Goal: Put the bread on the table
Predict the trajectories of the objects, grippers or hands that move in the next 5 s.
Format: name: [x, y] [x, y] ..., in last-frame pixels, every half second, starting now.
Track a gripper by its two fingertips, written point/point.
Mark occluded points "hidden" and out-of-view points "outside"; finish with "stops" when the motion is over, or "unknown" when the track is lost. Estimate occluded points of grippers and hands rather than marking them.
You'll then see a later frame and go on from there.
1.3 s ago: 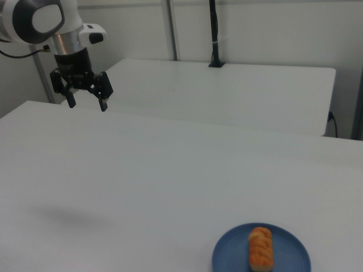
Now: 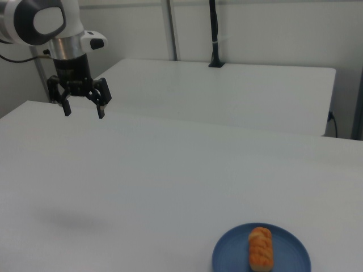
golden bread roll: [261, 249] [261, 249] [261, 249] [261, 249] [261, 249] [261, 249] [261, 249] [261, 249] [253, 236] [229, 194] [205, 152]
gripper: [102, 117]/[72, 115] [111, 126]/[76, 127] [144, 137]/[107, 140] [211, 159]/[173, 164] [252, 194]/[214, 197] [272, 225]/[235, 227] [283, 244]/[246, 246] [273, 258]/[252, 258] [271, 252]/[259, 252] [263, 217]/[251, 218] [222, 152]/[212, 152]

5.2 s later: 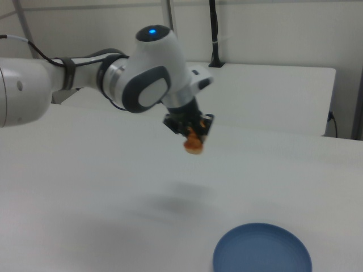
golden bread roll: [196, 137] [178, 140] [159, 143] [152, 147] [153, 151] stops
gripper: [204, 142]/[194, 142] [171, 134]/[161, 133] [160, 142]/[151, 141] [157, 153]/[149, 153] [159, 153]/[148, 153] [165, 148]/[143, 148] [155, 124]/[130, 123] [122, 108]/[98, 102] [92, 105]/[67, 97] [85, 114]/[61, 105] [90, 120]/[66, 113]

